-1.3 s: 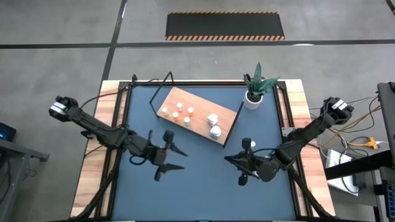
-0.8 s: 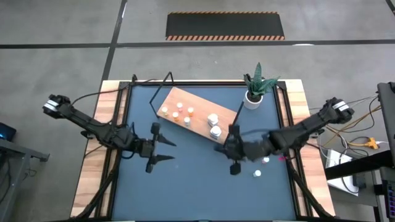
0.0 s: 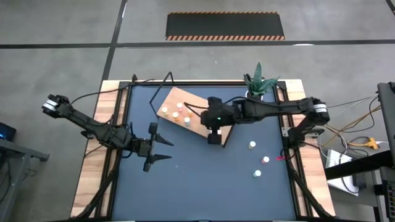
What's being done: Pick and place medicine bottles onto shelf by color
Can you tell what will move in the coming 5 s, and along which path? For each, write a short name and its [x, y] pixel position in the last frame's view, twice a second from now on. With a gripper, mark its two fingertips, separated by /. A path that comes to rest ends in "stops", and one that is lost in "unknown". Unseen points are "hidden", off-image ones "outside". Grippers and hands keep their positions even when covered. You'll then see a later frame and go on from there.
robot's right gripper: [201, 122]/[201, 122] [211, 123]/[211, 123] [207, 117]/[207, 117] [211, 117]/[211, 117] [211, 117]/[211, 117] [215, 119]/[215, 119] [217, 119]/[217, 119] [214, 115]/[214, 115] [217, 116]/[217, 116] stops

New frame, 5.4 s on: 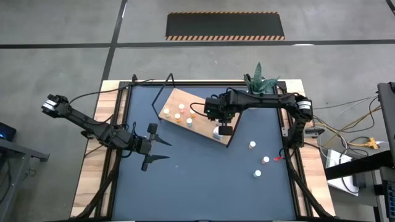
robot's right gripper: [222, 118]/[222, 118] [222, 120]/[222, 120] [222, 121]/[222, 121] [219, 119]/[219, 119] [219, 130]/[219, 130] [219, 132]/[219, 132] [219, 132]/[219, 132] [219, 130]/[219, 130] [224, 121]/[224, 121] [225, 116]/[225, 116] [227, 120]/[227, 120]

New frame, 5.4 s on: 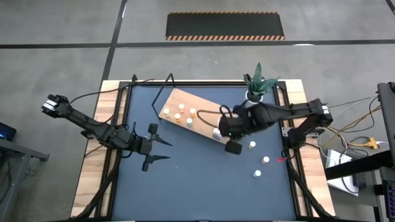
small yellow medicine bottle: [252, 145] hidden [252, 145] [252, 145] hidden hidden hidden hidden [220, 165] hidden hidden
robot's right gripper: [228, 132]/[228, 132] [239, 152]/[239, 152] [253, 150]/[253, 150] [251, 144]/[257, 141] [249, 146]/[257, 141] [247, 147]/[253, 144] [249, 147]/[252, 145] [242, 167]/[243, 163] [219, 167]/[219, 162] [198, 129]/[199, 125] [197, 124]/[198, 121]

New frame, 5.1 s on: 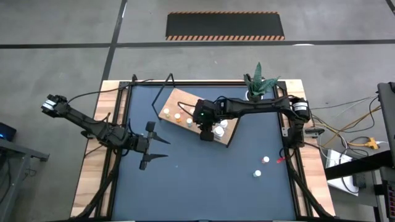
robot's right gripper: [198, 126]/[198, 122] [199, 128]/[200, 124] [200, 129]/[200, 125] [200, 130]/[200, 124] [200, 130]/[200, 123] [199, 128]/[200, 121] [215, 149]/[216, 142] [239, 164]/[244, 156] [255, 157]/[263, 152] [260, 160]/[267, 155] [261, 164]/[268, 160]

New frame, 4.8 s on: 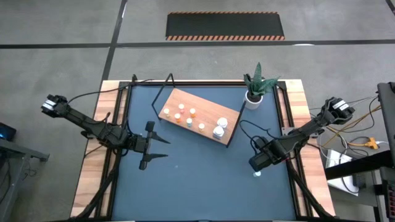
small pink medicine bottle: hidden hidden hidden [237, 158] [208, 138] hidden hidden hidden hidden hidden hidden
robot's right gripper: [262, 162]/[268, 158] [262, 163]/[266, 161] [261, 167]/[265, 164] [238, 163]/[240, 159] [207, 130]/[207, 126] [205, 114]/[206, 111] [205, 118]/[205, 114] stops

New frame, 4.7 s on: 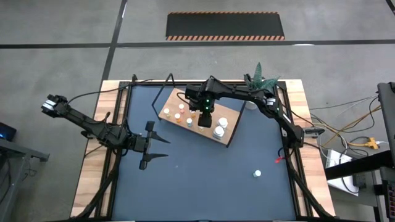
robot's left gripper: [170, 143]/[168, 154] [170, 143]/[168, 154] [170, 143]/[168, 154] [170, 143]/[168, 154] [177, 146]/[175, 157] [185, 148]/[184, 160] [195, 151]/[194, 164] stops
robot's right gripper: [204, 120]/[205, 114] [204, 119]/[205, 112] [203, 114]/[204, 107] [209, 134]/[209, 125] [223, 171]/[223, 162] [234, 173]/[234, 165] [232, 178]/[232, 170] [234, 189]/[232, 178] [257, 182]/[258, 171] [257, 176]/[258, 166] [257, 177]/[258, 166]

